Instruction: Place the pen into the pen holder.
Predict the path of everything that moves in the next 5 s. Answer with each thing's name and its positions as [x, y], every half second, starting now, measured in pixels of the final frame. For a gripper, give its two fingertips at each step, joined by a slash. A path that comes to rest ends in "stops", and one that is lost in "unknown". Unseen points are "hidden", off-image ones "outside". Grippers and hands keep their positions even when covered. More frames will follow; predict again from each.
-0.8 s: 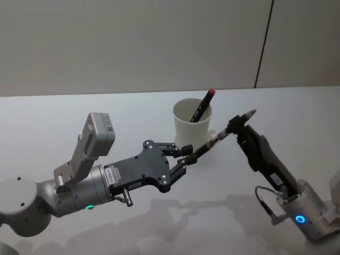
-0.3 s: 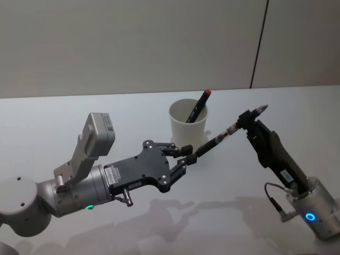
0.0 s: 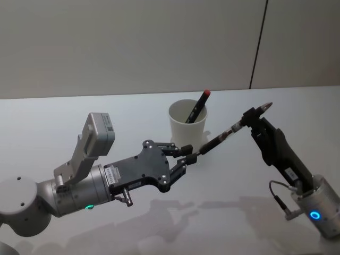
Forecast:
black patterned pen: [235, 129] [244, 122] [251, 114] [249, 108] [247, 103] [244, 96] [234, 86] [224, 77] [217, 77] [209, 77] [200, 75]
robot's left gripper: [190, 152]/[194, 158] [190, 152]/[194, 158] [190, 152]/[194, 158] [190, 152]/[194, 158] [189, 144]/[200, 165] [185, 138]/[203, 172] stops
robot's right gripper: [247, 116]/[248, 113] [256, 109]/[257, 107] [264, 101]/[265, 98] [266, 95]/[267, 92] [260, 91]/[262, 89] [253, 83]/[256, 81] [242, 72]/[245, 70] [227, 63]/[231, 61] [221, 63]/[224, 61] [208, 62]/[212, 60] [199, 59]/[203, 57]

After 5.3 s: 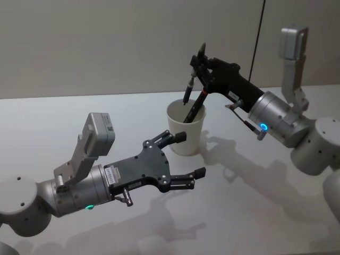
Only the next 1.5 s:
black patterned pen: [194, 74] [194, 89] [194, 104] [194, 120]
robot's right gripper: [193, 60]/[197, 58] [183, 65]/[194, 60] [177, 67]/[199, 56] [180, 67]/[205, 53]

